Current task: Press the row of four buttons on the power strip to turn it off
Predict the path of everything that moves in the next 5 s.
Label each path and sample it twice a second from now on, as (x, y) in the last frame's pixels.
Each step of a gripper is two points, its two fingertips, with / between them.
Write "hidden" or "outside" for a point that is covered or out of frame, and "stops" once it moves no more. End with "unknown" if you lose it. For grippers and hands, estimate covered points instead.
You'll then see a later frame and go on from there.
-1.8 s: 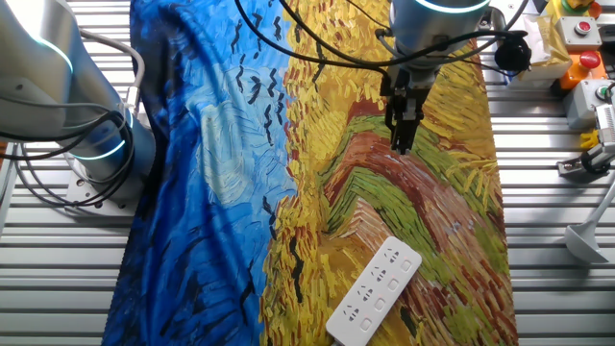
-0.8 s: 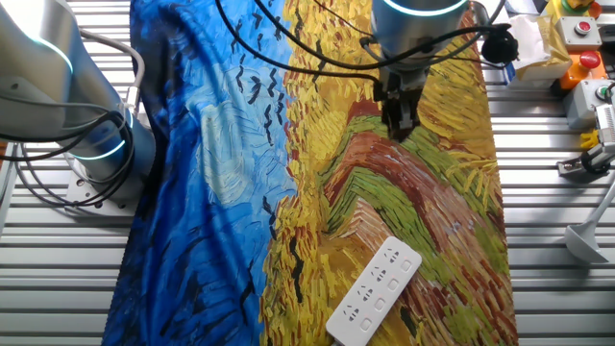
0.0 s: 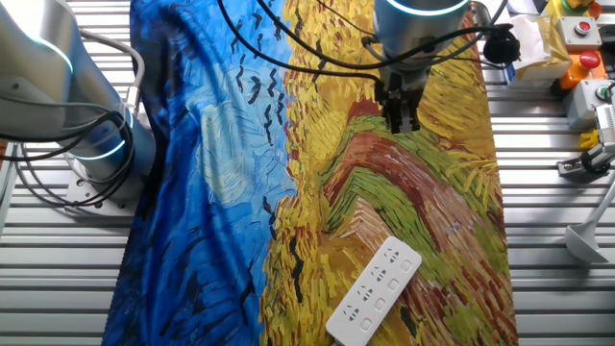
black robot gripper: (395, 133)/(406, 132) (395, 134)/(406, 133) (395, 135)/(406, 133) (397, 161)/(407, 159) (397, 193)/(407, 191) (395, 214)/(405, 213) (394, 215)/(404, 216) (392, 222)/(402, 224) (379, 255)/(388, 258) (366, 282)/(376, 284) (366, 282)/(376, 285)

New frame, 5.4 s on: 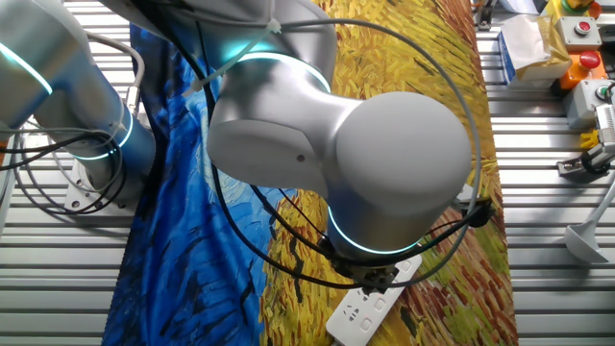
black robot gripper: (366, 283)/(376, 285) (366, 283)/(376, 285) (366, 285)/(376, 287) (367, 289)/(377, 292) (369, 292)/(379, 295) (362, 309)/(372, 312) (356, 311)/(365, 314) (353, 312)/(363, 315) (354, 315)/(364, 318) stops

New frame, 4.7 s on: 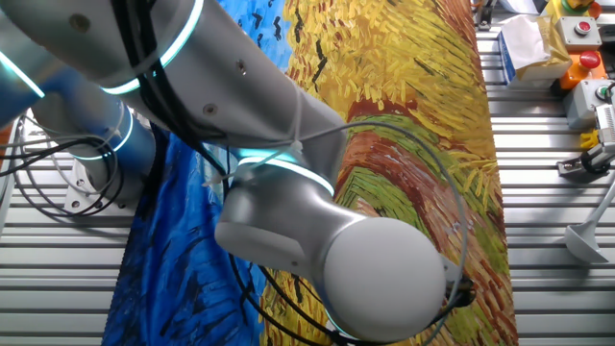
black robot gripper: (357, 317)/(366, 320) (357, 318)/(367, 321) (358, 319)/(367, 322) (358, 320)/(368, 322) (358, 320)/(368, 323) (358, 320)/(368, 323) (358, 320)/(367, 323) (357, 321)/(367, 324) (358, 321)/(368, 323) (359, 317)/(369, 320) (368, 303)/(377, 306)

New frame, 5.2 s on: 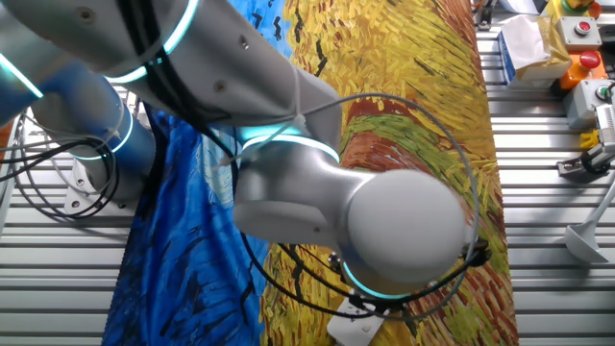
black robot gripper: (371, 298)/(381, 301) (370, 298)/(380, 301) (370, 299)/(380, 302) (371, 300)/(380, 303) (371, 301)/(381, 304) (371, 301)/(381, 304) (371, 302)/(381, 305) (371, 300)/(381, 303) (376, 291)/(386, 294) (383, 280)/(393, 283) (385, 276)/(395, 279)

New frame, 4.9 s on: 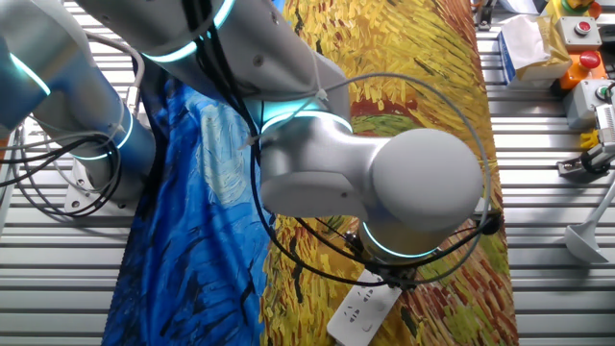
black robot gripper: (385, 276)/(395, 279) (385, 277)/(395, 280) (385, 279)/(395, 282) (385, 280)/(395, 283) (385, 282)/(395, 285) (385, 281)/(395, 284) (388, 274)/(398, 277) (399, 261)/(409, 264) stops

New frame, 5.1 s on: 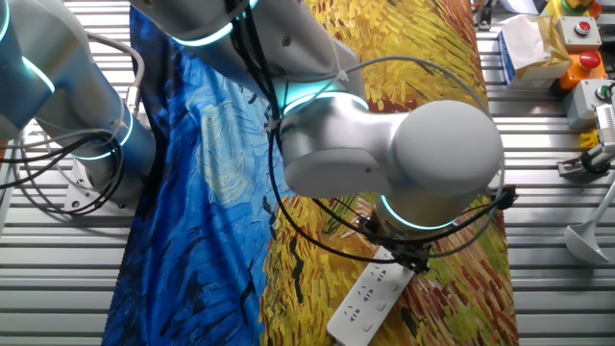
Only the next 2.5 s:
black robot gripper: (400, 262)/(409, 265) (399, 263)/(409, 266) (399, 263)/(409, 266) (402, 262)/(412, 264) (403, 260)/(413, 263) (405, 246)/(415, 249)

